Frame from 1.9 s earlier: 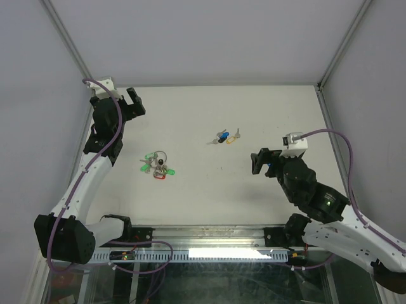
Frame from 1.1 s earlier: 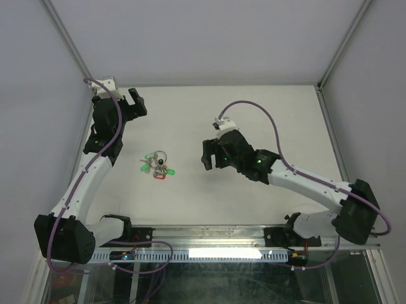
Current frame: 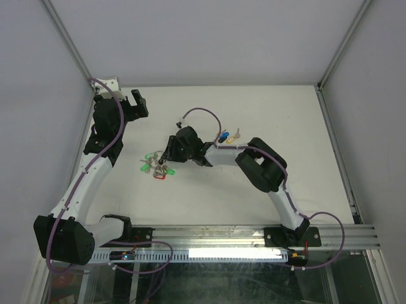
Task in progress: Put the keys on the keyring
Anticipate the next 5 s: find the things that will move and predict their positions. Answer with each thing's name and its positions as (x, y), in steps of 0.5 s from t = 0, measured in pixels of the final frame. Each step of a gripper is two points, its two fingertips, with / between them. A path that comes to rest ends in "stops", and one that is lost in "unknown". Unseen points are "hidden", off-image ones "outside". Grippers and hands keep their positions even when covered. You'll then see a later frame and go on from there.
large keyring with tagged keys: (157, 165) (158, 165) (176, 156) (205, 151) (223, 168) (217, 187) (209, 197) (211, 192) (211, 188) stops
robot's left gripper: (120, 103)/(144, 100) (120, 103)/(144, 100) (126, 98)/(150, 97) (143, 95)/(164, 99) (156, 97)/(174, 106) stops
robot's right gripper: (162, 158)/(168, 158) (163, 157)/(163, 157) (177, 141)/(177, 141) (210, 135)/(210, 134) (226, 156)/(226, 156) (217, 177)/(217, 177) (208, 186)/(208, 186) (216, 177)/(216, 177) (215, 169)/(219, 168) (224, 171)/(231, 169) (230, 177)/(234, 177)

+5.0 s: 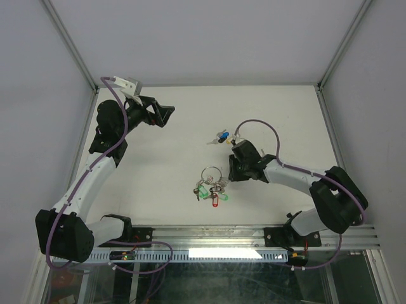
large keyring with tagged keys: (211, 186) (211, 186) (211, 186) (211, 186) (211, 186) (213, 184) (222, 178) (235, 180) (237, 184) stops
robot's left gripper: (155, 99)/(174, 107) (155, 99)/(174, 107) (156, 99)/(174, 107) (156, 99)/(174, 107) (156, 99)/(174, 107) (155, 99)/(174, 107) (161, 98)/(178, 104) (198, 143)/(212, 157) (216, 160)/(227, 181) (227, 166)/(236, 187) (235, 167)/(242, 185)
robot's right gripper: (229, 178)/(233, 177) (228, 179)/(232, 178) (225, 177)/(229, 176) (224, 178)/(227, 177) (224, 179)/(226, 178) (227, 180)/(227, 180) (235, 170)/(235, 170) (243, 172)/(243, 172) (245, 175)/(245, 175) (245, 177)/(245, 177) (243, 180)/(243, 180)

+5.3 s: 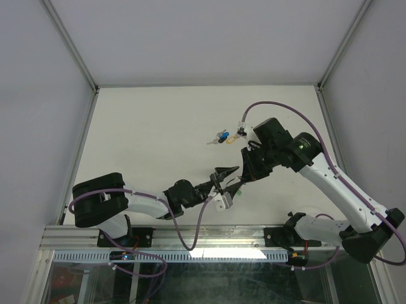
large keyring with tagged keys: (236, 186) (236, 186) (235, 183) (233, 180) (232, 182) (231, 183) (231, 185) (231, 188) (229, 187) (228, 185) (228, 183)
robot's left gripper: (240, 168)/(244, 180) (244, 176)/(245, 180) (240, 173)/(241, 174) (238, 167)/(239, 169) (237, 175)/(237, 176) (236, 174)/(237, 175) (237, 175)/(238, 176) (229, 171)/(235, 181) (227, 168)/(232, 177) (229, 169)/(233, 175) (232, 170)/(234, 172)
robot's right gripper: (243, 181)/(243, 181) (243, 181)/(243, 181) (240, 178)/(244, 177) (243, 164)/(251, 161) (239, 165)/(244, 162) (235, 171)/(241, 168) (235, 173)/(236, 172) (235, 171)/(235, 171) (234, 166)/(234, 166) stops

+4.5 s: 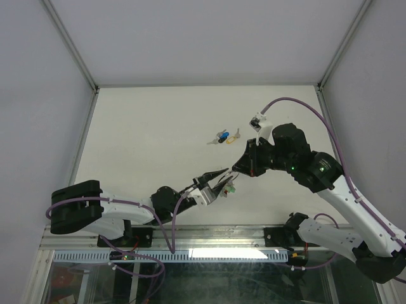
robot's right gripper: (233, 168)/(233, 168) (233, 168)/(233, 168) (232, 167)/(237, 165) (238, 164)/(244, 161) (233, 171)/(237, 169) (233, 173)/(234, 172) (233, 172)/(233, 172) (233, 172)/(233, 172) (238, 167)/(246, 164) (234, 167)/(240, 164) (231, 167)/(235, 165)

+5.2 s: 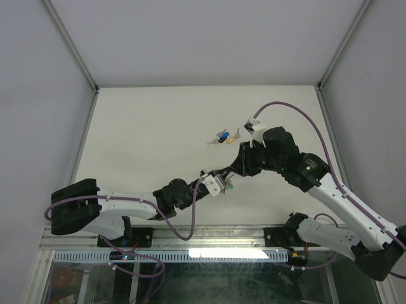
large keyring with tagged keys: (227, 181) (226, 181) (228, 181) (229, 181) (228, 181) (228, 180) (215, 162) (213, 172) (201, 165) (201, 171) (201, 170)
robot's left gripper: (231, 168)/(232, 169) (231, 167)/(232, 169) (231, 167)/(234, 171) (233, 168)/(235, 173) (233, 169)/(234, 170) (231, 168)/(232, 169) (217, 151)/(218, 152) (210, 149)/(210, 150) (203, 151)/(204, 152) (204, 155)/(205, 156) (204, 155)/(205, 156)
robot's right gripper: (230, 168)/(234, 166) (232, 166)/(232, 166) (233, 167)/(233, 167) (234, 166)/(234, 166) (234, 167)/(234, 167) (236, 164)/(243, 161) (244, 157)/(252, 155) (249, 154)/(258, 154) (263, 160)/(270, 163) (264, 158)/(268, 162) (262, 159)/(266, 163)

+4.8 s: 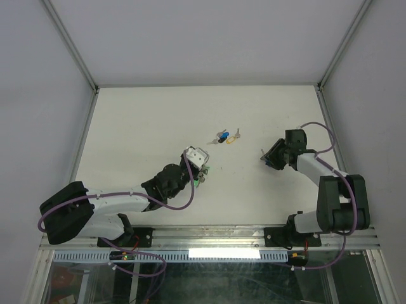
single key with blue tag: (267, 158) (267, 158) (267, 158) (267, 157) (266, 156) (257, 148) (250, 149) (243, 154) (234, 162) (219, 170) (214, 169)
robot's left gripper: (204, 155)/(205, 156) (204, 155)/(205, 156) (204, 156)/(205, 156) (205, 157)/(206, 157) (205, 158)/(206, 158) (208, 159)/(209, 160) (211, 156)/(212, 156) (210, 157)/(211, 158) (210, 158)/(211, 158) (213, 161)/(214, 162) (213, 161)/(214, 162)
robot's right gripper: (262, 158)/(266, 162) (262, 158)/(267, 164) (264, 157)/(269, 162) (265, 157)/(267, 159) (266, 157)/(266, 157) (262, 144)/(262, 144) (243, 151)/(243, 151) (246, 148)/(246, 148) (232, 160)/(232, 160) (219, 162)/(219, 162) (217, 161)/(217, 161)

